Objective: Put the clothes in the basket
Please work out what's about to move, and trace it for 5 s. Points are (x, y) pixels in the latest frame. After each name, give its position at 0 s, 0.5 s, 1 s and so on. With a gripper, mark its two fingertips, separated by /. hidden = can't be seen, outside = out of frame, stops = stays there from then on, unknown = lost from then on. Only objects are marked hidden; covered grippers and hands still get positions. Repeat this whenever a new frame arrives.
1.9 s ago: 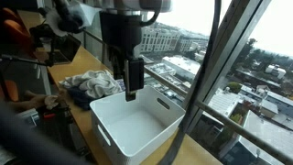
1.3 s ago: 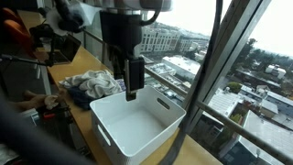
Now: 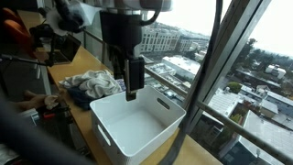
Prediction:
gripper: (131, 99)/(119, 80) (131, 99)/(119, 80) (131, 99)/(119, 80) (131, 99)/(119, 80) (131, 99)/(119, 80) (131, 99)/(119, 80) (133, 92)/(122, 77) (132, 77)/(121, 71) (107, 61)/(97, 58) (102, 64)/(92, 62) (108, 84)/(99, 80)

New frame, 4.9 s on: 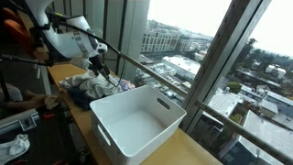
light grey towel: (99, 86) (100, 87) (102, 87) (110, 81) (126, 74) (144, 75) (139, 96) (127, 119) (128, 122) stops
gripper: (108, 79)/(98, 76) (109, 91)/(103, 88) (110, 85)/(109, 84) (115, 70)/(114, 69) (132, 56)/(131, 56) (163, 49)/(160, 49) (147, 71)/(145, 71) (139, 83)/(130, 81) (121, 66)/(109, 65) (113, 68)/(102, 65) (112, 79)/(102, 76)

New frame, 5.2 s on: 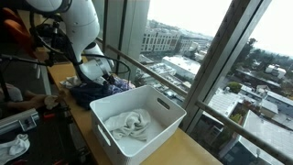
cream cloth: (87, 79) (87, 81) (89, 80) (93, 78) (99, 73) (108, 64) (117, 45) (126, 26) hidden hidden hidden
navy blue garment: (91, 95) (93, 95) (95, 94) (98, 91) (103, 86) (109, 77) (118, 63) (127, 49) (130, 41) (128, 22) (140, 47)
purple patterned garment: (119, 86) (119, 87) (120, 86) (122, 82) (123, 75) (128, 64) (141, 48) (154, 33) (178, 5) hidden hidden
gripper: (111, 84)/(102, 81) (111, 86)/(105, 84) (111, 83)/(110, 82) (113, 77)/(113, 77) (115, 67)/(115, 67) (120, 55)/(120, 55) (130, 41)/(130, 41) (146, 15)/(146, 15) outside outside outside

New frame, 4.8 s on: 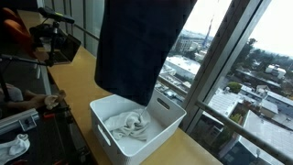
cream cloth: hidden (137, 30) (133, 43) (132, 49) (139, 41) (147, 44) (150, 54) (144, 85) (137, 110) (134, 110) (134, 110)
navy blue garment: (141, 37) (139, 63) (137, 77) (138, 85) (143, 83) (152, 84) (156, 88) (146, 109) (137, 129) stops
purple patterned garment: hidden (174, 35) (167, 47) (166, 52) (178, 45) (187, 47) (191, 54) (180, 89) (170, 122) (164, 119) (164, 119)
gripper: outside (166, 13)/(166, 13) (150, 44)/(150, 44) (156, 37)/(156, 37) (168, 23)/(168, 23) (180, 17)/(180, 17) (179, 39)/(179, 39) (171, 62)/(168, 62) (171, 62)/(158, 63) (165, 59)/(149, 60) (156, 83)/(141, 80)

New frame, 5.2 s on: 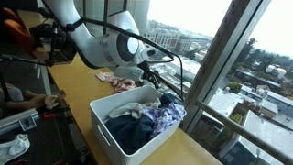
cream cloth: (134, 110) (134, 110) (134, 110) (134, 110) (134, 110) (132, 111) (128, 112) (122, 114) (121, 113) (124, 112) (125, 112)
navy blue garment: (135, 129) (135, 129) (135, 129) (135, 129) (135, 129) (134, 129) (131, 130) (125, 132) stops
purple patterned garment: (164, 119) (164, 119) (164, 119) (165, 119) (164, 120) (162, 121) (157, 124) (149, 128) (148, 127) (149, 125) (150, 125)
gripper: (157, 88)/(142, 86) (164, 98)/(150, 97) (173, 102)/(159, 102) (180, 108)/(165, 108) (176, 112)/(167, 112) (169, 113)/(169, 113) (156, 118)/(155, 117) (144, 120)/(143, 120) (145, 114)/(137, 113) (146, 83)/(133, 84) (132, 74)/(121, 75)

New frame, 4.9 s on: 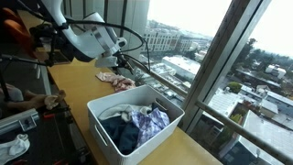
pink and orange garment: (119, 83) (119, 83) (120, 84) (121, 85) (123, 85) (125, 81) (129, 71) (133, 61) (137, 47) (143, 36) (151, 47)
gripper: (133, 73)/(121, 74) (128, 81)/(118, 81) (132, 88)/(121, 88) (133, 94)/(124, 94) (131, 94)/(128, 94) (133, 86)/(132, 86) (137, 69)/(135, 69) (142, 47)/(140, 47) (146, 18)/(144, 20) outside outside/(162, 2)

